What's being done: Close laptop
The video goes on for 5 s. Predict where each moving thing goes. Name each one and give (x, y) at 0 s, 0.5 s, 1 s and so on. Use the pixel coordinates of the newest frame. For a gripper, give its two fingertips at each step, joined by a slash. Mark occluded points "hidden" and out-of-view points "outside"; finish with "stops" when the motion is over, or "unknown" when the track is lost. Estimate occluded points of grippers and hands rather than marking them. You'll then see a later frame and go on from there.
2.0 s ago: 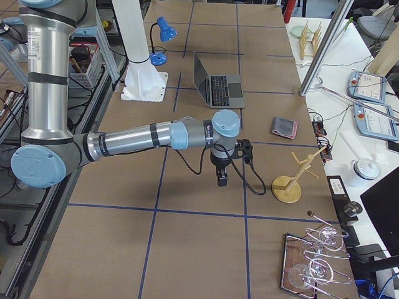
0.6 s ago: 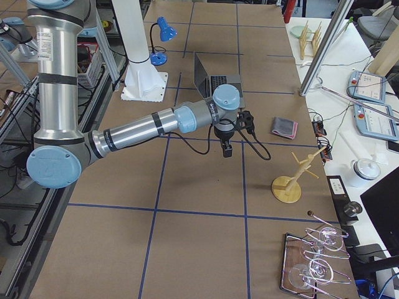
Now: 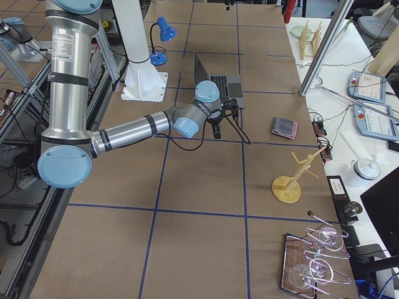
robot's left gripper: (232, 7)/(228, 12) (222, 28)/(218, 31) (207, 47)/(202, 47) (197, 55)/(195, 55) (191, 58)/(190, 58) (189, 57)/(189, 57) (189, 55)/(189, 55) (191, 55)/(191, 55) (194, 55)/(194, 55) (196, 54)/(196, 54) (197, 54)/(197, 54)
robot's right gripper: (216, 119)/(218, 135) (204, 108)/(204, 124) (191, 103)/(192, 116) (178, 108)/(179, 112) (180, 100)/(180, 100) (185, 92)/(185, 92) (187, 90)/(187, 90) (195, 87)/(195, 87) (198, 84)/(198, 84) (197, 88)/(197, 88) (194, 87)/(194, 87)

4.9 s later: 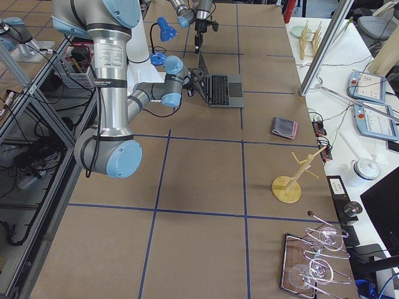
grey laptop: (219, 86) (220, 86) (221, 85) (222, 85) (224, 85) (225, 86) (225, 88) (226, 89) stops
robot's left gripper: (197, 54)/(197, 54) (198, 53)/(198, 53) (205, 51)/(205, 51) (211, 51)/(211, 51) (217, 55)/(217, 55) (224, 57)/(224, 57) (230, 63)/(230, 63) (234, 70)/(234, 70) (234, 71)/(234, 71) (240, 56)/(240, 59) (240, 26)/(238, 33)
robot's right gripper: (194, 89)/(194, 89) (194, 80)/(194, 80) (197, 79)/(197, 79) (207, 77)/(207, 77) (217, 79)/(217, 79) (225, 83)/(225, 83) (233, 88)/(233, 88) (237, 99)/(237, 99) (238, 101)/(238, 101) (244, 108)/(243, 114) (245, 130)/(247, 144)

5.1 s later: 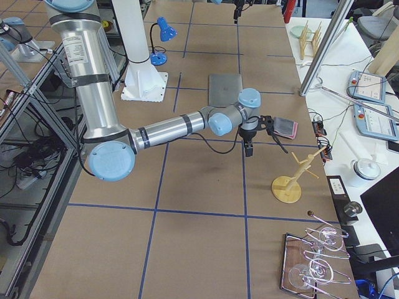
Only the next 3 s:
robot's left gripper: (239, 18)/(236, 24) outside/(226, 1) outside stops
robot's right gripper: (245, 140)/(247, 156) (231, 177)/(237, 196) (219, 190)/(223, 211) stops

